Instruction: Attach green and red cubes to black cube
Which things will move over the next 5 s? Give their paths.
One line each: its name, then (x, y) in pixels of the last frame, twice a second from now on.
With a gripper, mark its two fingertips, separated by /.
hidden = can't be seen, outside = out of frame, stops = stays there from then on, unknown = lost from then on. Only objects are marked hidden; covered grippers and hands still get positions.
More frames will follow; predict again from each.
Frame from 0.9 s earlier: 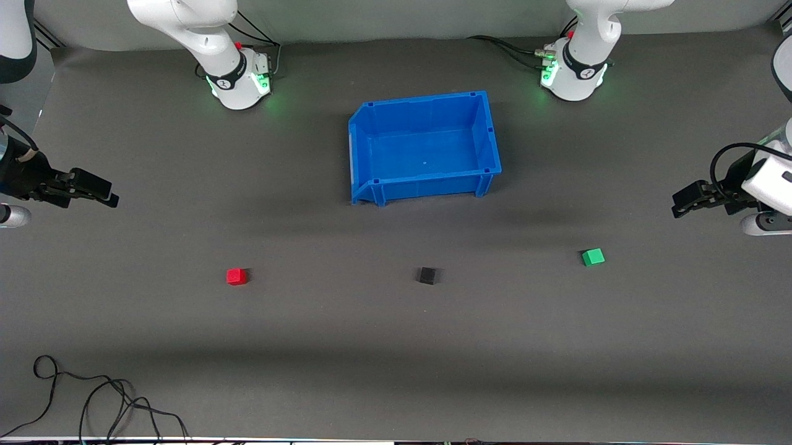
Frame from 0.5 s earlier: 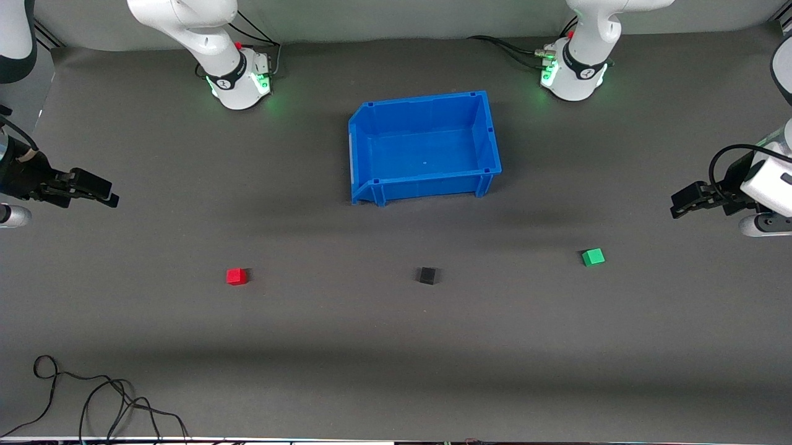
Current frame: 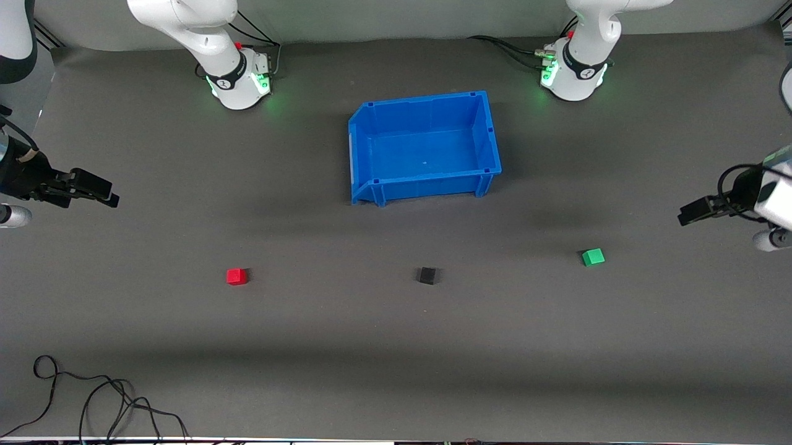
red cube: (236, 277) (236, 277) (236, 277) (236, 277) (236, 277) (236, 277) (236, 277) (235, 280) (262, 285) (324, 283) (366, 275)
green cube: (593, 257) (593, 257) (593, 257) (593, 257) (592, 257) (591, 257) (590, 258) (576, 268) (532, 277) (484, 274) (467, 276)
robot's left gripper: (681, 222)/(725, 213) (656, 250)/(688, 228) (644, 264)/(658, 231) (621, 269)/(618, 236) (600, 269)/(595, 240) (598, 269)/(593, 245) (591, 265)/(589, 253) (577, 276)/(576, 263) (533, 285)/(532, 272) (483, 283)/(484, 271) (466, 286)/(467, 274)
robot's right gripper: (71, 203)/(115, 203) (83, 206)/(117, 224) (148, 221)/(160, 257) (187, 254)/(192, 290) (215, 265)/(216, 299) (228, 265)/(229, 297) (236, 268)/(237, 291) (238, 273)/(238, 287) (263, 278)/(264, 293) (330, 276)/(329, 291) (384, 268)/(381, 282)

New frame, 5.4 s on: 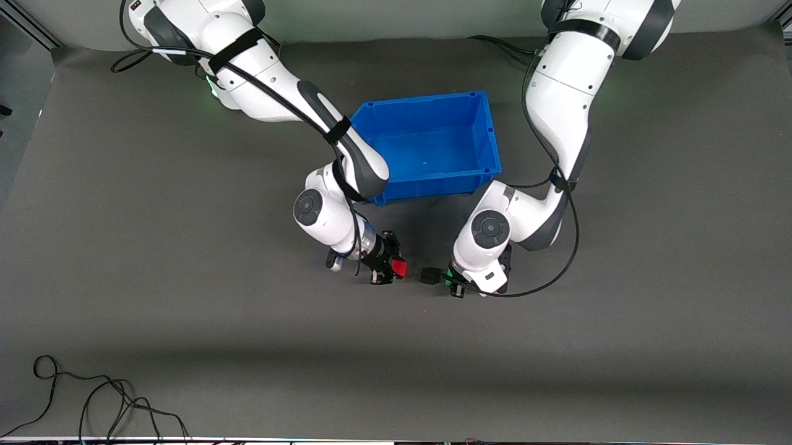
green cube: (453, 277) (445, 276) stops
robot's left gripper: (453, 286)/(455, 274) (441, 285)/(443, 273) (438, 283)/(440, 271) (437, 283)/(439, 271) (445, 298)/(450, 267) (514, 308)/(525, 272) (580, 278)/(609, 251) (675, 231)/(722, 227) (688, 225)/(738, 225) (677, 205)/(725, 203) (682, 194)/(734, 192)
robot's right gripper: (402, 264)/(398, 278) (409, 262)/(406, 275) (411, 264)/(408, 277) (414, 265)/(409, 283) (407, 264)/(402, 297) (350, 254)/(353, 292) (229, 223)/(250, 258) (122, 200)/(157, 225) (52, 200)/(94, 209) (42, 211)/(89, 210) (47, 212)/(95, 210)

